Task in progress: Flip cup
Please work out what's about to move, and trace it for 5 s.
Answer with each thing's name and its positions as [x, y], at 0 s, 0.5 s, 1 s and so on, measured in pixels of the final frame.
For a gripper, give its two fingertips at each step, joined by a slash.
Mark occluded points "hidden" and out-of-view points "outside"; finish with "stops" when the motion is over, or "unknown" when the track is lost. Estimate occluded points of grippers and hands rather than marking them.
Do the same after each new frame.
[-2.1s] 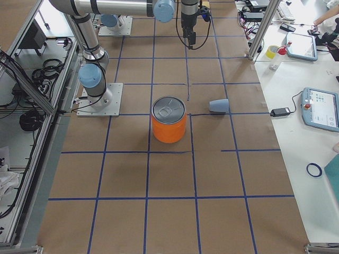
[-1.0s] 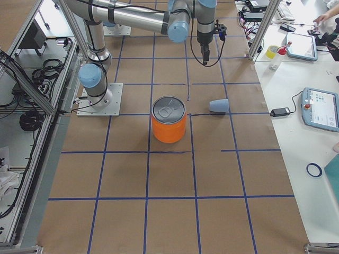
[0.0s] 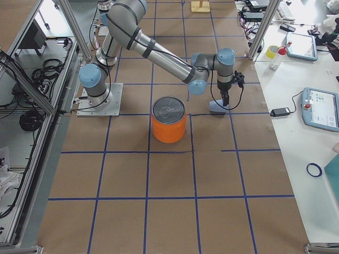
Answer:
light blue cup: [219, 106] [219, 106] [219, 106] [218, 106] [217, 105] [214, 98] [209, 81] [201, 62] [194, 49] [192, 46] [191, 45]
robot's right gripper: [222, 94]/[225, 105] [222, 99]/[224, 110] [222, 101]/[225, 112] [222, 101]/[224, 113] [220, 104]/[222, 111] [215, 102]/[215, 105] [211, 82]/[213, 85] [202, 63]/[204, 65] [193, 48]/[196, 49] [190, 46]/[193, 47] [189, 47]/[192, 47]

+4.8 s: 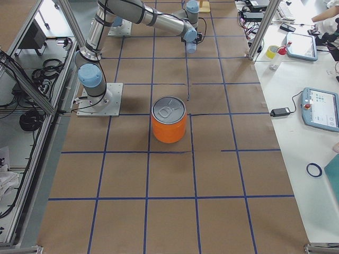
robot's left gripper: outside outside outside outside outside outside [188, 12]/[190, 15] [192, 27]/[194, 29] [192, 35]/[195, 36] [191, 40]/[194, 40] [192, 43]/[193, 43]
robot's right gripper: [188, 46]/[191, 46] [189, 48]/[192, 47] [188, 48]/[193, 47] [185, 46]/[197, 46] [188, 44]/[199, 44] [192, 40]/[204, 41] [194, 42]/[207, 46] [193, 40]/[204, 48] [188, 31]/[195, 41] [185, 31]/[191, 41] [187, 31]/[192, 40]

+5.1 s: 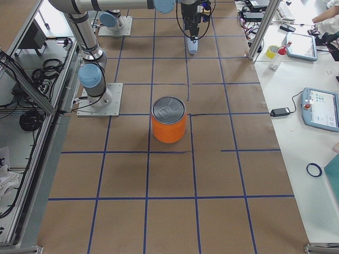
light blue cup: [193, 46] [198, 34] [204, 22] [207, 14] [205, 17] [204, 19] stops
robot's left gripper: [193, 43]/[194, 43] [200, 37]/[200, 37] [206, 24]/[206, 25] [208, 16]/[208, 17] [205, 20]/[205, 20] [203, 22]/[203, 22] [202, 22]/[202, 23] [201, 15]/[201, 21] outside/[198, 4] outside outside

